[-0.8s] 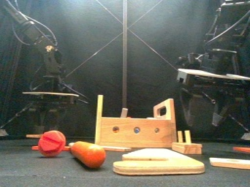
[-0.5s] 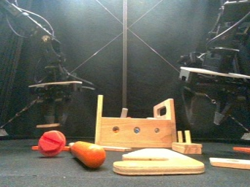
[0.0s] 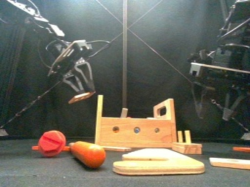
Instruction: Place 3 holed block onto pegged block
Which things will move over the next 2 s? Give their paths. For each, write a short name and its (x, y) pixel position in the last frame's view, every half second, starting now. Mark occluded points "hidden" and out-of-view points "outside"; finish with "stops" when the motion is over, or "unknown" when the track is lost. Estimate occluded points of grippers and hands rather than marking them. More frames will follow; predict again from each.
wooden three-holed block: (81, 98) (115, 97) (146, 98) (170, 102) (175, 106)
robot's left gripper: (81, 84) (112, 76) (143, 81) (162, 86) (168, 89)
robot's right gripper: (217, 106) (223, 107) (225, 108) (228, 109) (228, 109)

